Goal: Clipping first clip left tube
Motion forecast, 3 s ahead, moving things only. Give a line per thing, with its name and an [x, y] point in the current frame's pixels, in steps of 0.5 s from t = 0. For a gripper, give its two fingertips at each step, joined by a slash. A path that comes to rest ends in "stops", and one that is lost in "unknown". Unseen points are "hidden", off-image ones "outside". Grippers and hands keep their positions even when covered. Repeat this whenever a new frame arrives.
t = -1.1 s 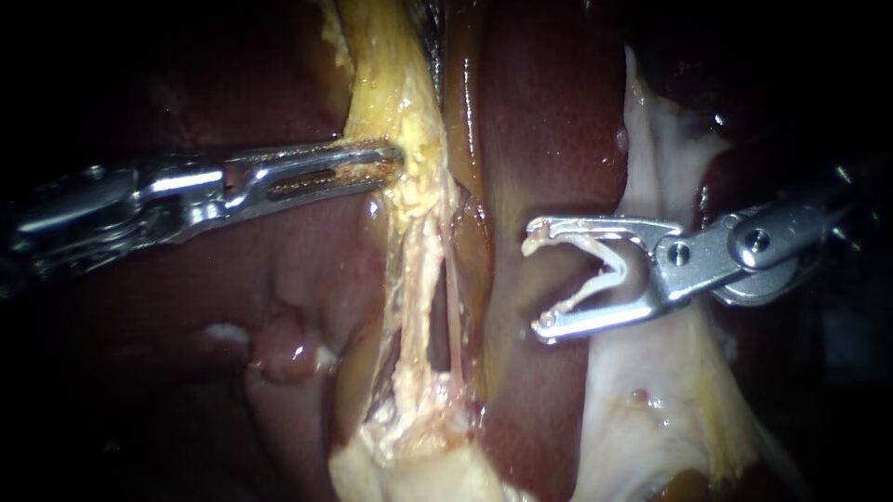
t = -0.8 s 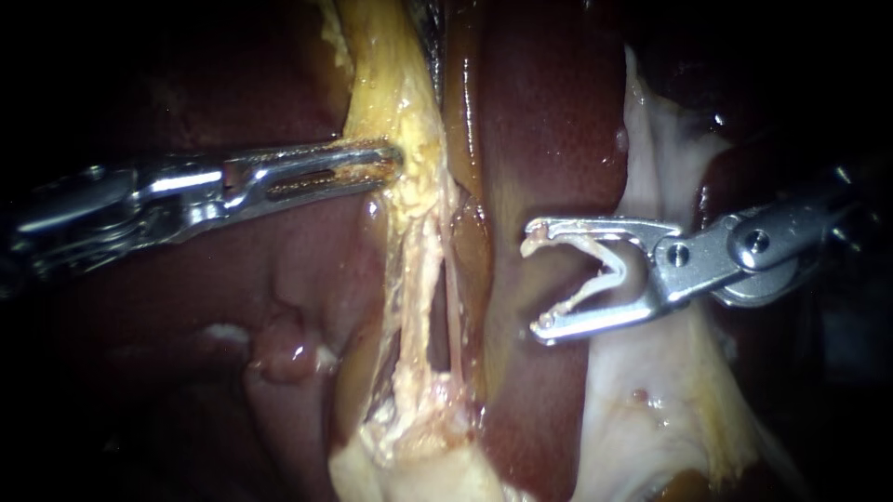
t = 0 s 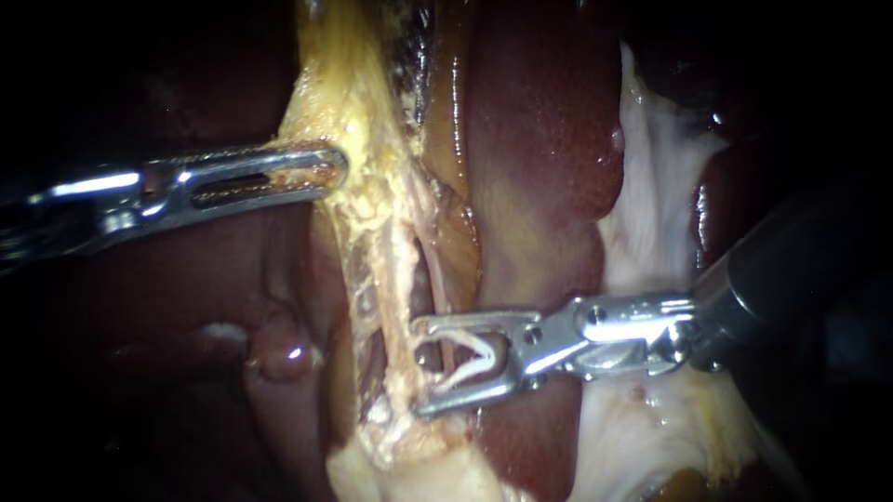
white surgical clip: [456, 361] [423, 354] [395, 395] [403, 401] [410, 403] [404, 404] [395, 404]
yellow gallbladder tissue with tubes: [363, 181] [345, 179] stops
left gripper: [346, 162]/[342, 177] [322, 151]/[318, 167] stops
right gripper: [416, 325]/[416, 411] [389, 319]/[382, 402] [361, 365]/[360, 445] [363, 374]/[366, 452] [363, 378]/[373, 453] [357, 384]/[369, 452] [356, 393]/[352, 439]

